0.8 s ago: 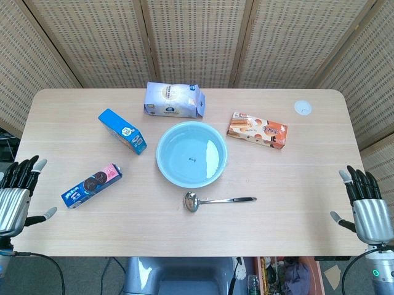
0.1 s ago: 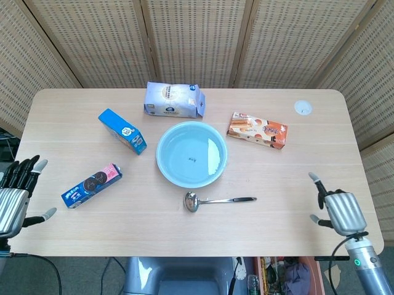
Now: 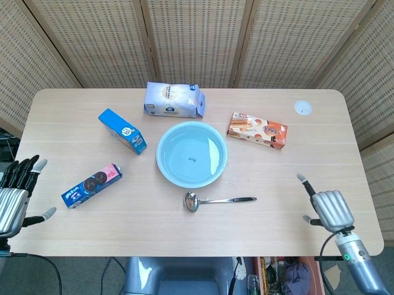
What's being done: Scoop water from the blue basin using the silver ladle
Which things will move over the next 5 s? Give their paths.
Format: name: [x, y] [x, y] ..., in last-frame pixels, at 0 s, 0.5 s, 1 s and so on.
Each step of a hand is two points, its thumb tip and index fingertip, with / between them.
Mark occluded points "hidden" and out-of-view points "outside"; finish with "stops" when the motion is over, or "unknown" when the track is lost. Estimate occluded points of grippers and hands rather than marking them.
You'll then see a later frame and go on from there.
silver ladle: [215, 201] [215, 201] [215, 201] [215, 201] [215, 201] [215, 201] [216, 201] [216, 202] [224, 198] [228, 190] [225, 166]
left robot hand: [55, 208]/[46, 160] [57, 210]/[49, 161] [58, 208]/[50, 160] [59, 206]/[53, 158] [61, 204]/[55, 157] stops
right robot hand: [304, 217]/[298, 175] [265, 217]/[257, 192] [249, 209]/[244, 192] [236, 203]/[233, 192] [235, 203]/[232, 192] [234, 203]/[230, 194] [232, 202]/[229, 195] [233, 201]/[230, 195] [243, 195]/[240, 189] [248, 186]/[246, 179] [243, 161]/[240, 153]

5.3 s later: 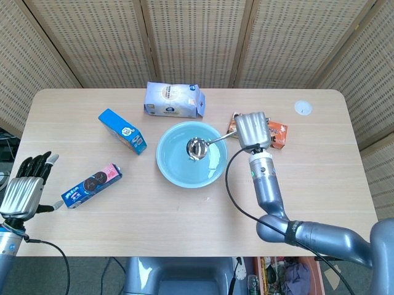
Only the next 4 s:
silver ladle: [224, 137] [218, 136] [210, 139] [212, 128] [209, 140] [209, 151] [212, 146] [216, 140] [220, 142]
right robot hand: [238, 132]/[236, 125] [223, 131]/[221, 123] [211, 135]/[210, 125] [208, 127]/[207, 119] [204, 140]/[203, 132] [211, 148]/[210, 140] [218, 141]/[218, 132] [222, 134]/[222, 124] [225, 135]/[224, 125]

